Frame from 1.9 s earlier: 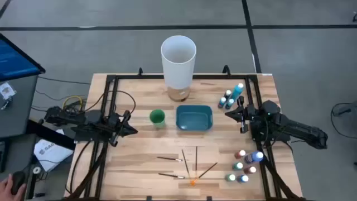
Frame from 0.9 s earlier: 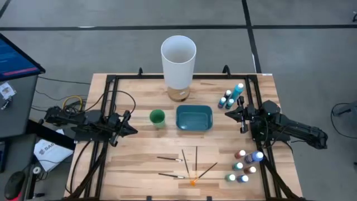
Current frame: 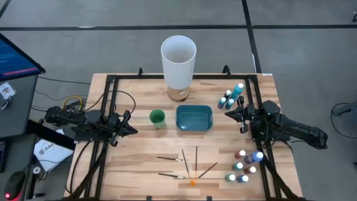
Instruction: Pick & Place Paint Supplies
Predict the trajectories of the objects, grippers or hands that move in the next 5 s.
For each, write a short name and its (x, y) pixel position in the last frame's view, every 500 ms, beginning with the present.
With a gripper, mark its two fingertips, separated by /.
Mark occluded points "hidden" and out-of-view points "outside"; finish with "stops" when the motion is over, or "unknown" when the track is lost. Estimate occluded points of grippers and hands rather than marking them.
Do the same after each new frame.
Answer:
robot's right gripper: (225, 114)/(225, 114) (225, 116)/(225, 116) (227, 110)/(227, 110) (232, 94)/(234, 89) (222, 85)/(227, 80) (229, 79)/(237, 76) (239, 81)/(247, 79) (222, 95)/(229, 91) (219, 102)/(225, 97) stops

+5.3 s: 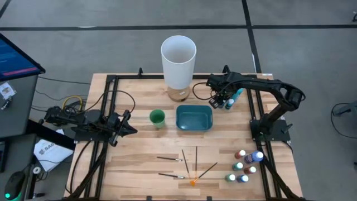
small blue paint bottle: (222, 103) (222, 103) (222, 103) hidden hidden hidden hidden hidden hidden (195, 104) (191, 106)
robot's right gripper: (219, 101)/(223, 98) (219, 102)/(223, 98) (219, 103)/(224, 99) (222, 105)/(226, 102) (220, 104)/(223, 102) (218, 105)/(224, 100) (217, 103)/(222, 100) (217, 103)/(221, 100) (214, 96)/(217, 92) (202, 99)/(205, 95) (192, 109)/(194, 105)

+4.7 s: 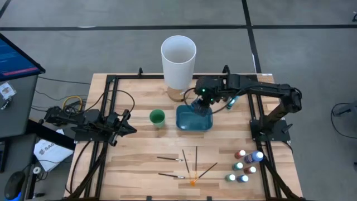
small blue paint bottle: (195, 104) (188, 108) (182, 110) (181, 111) (182, 113) stops
robot's right gripper: (197, 104)/(199, 100) (188, 112)/(190, 107) (184, 114)/(186, 110) (183, 115)/(186, 110) (181, 117)/(184, 112) (181, 115)/(183, 111) (180, 115)/(183, 110) (181, 115)/(184, 109) (193, 115)/(195, 109) (222, 106)/(227, 101) (236, 125)/(243, 122)

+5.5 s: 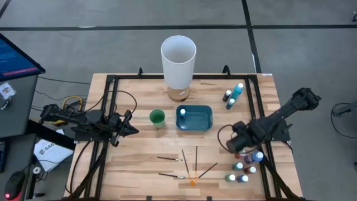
small red paint bottle: (240, 154) hidden hidden hidden hidden hidden (208, 116) (191, 117) (187, 118) stops
robot's right gripper: (238, 147)/(245, 143) (237, 153)/(244, 149) (240, 154)/(247, 151) (240, 155)/(245, 153) (239, 149)/(243, 147) (227, 130)/(230, 128) (207, 114)/(210, 111) (193, 117)/(195, 113) (188, 117)/(189, 114) stops

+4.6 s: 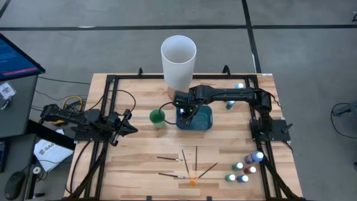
robot's right gripper: (185, 118)/(187, 114) (184, 119)/(186, 115) (185, 121)/(187, 117) (185, 120)/(187, 117) (183, 120)/(185, 116) (182, 120)/(184, 116) (187, 117)/(190, 112) (211, 106)/(216, 100) (227, 98)/(235, 93) (225, 93)/(231, 89) (223, 93)/(227, 87)

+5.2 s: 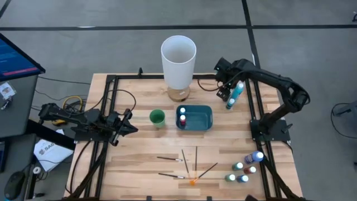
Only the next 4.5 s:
small black paint bottle: (226, 95) (226, 95) (226, 95) (227, 96) (227, 96) (226, 96) (224, 97) (215, 105) (206, 113) (201, 117)
robot's right gripper: (223, 92)/(227, 87) (226, 96)/(229, 90) (225, 95)/(228, 91) (224, 94)/(227, 89) (225, 97)/(228, 92) (224, 95)/(226, 92) (223, 93)/(225, 90) (212, 91)/(214, 87) (201, 109)/(202, 105) (192, 119)/(193, 114)

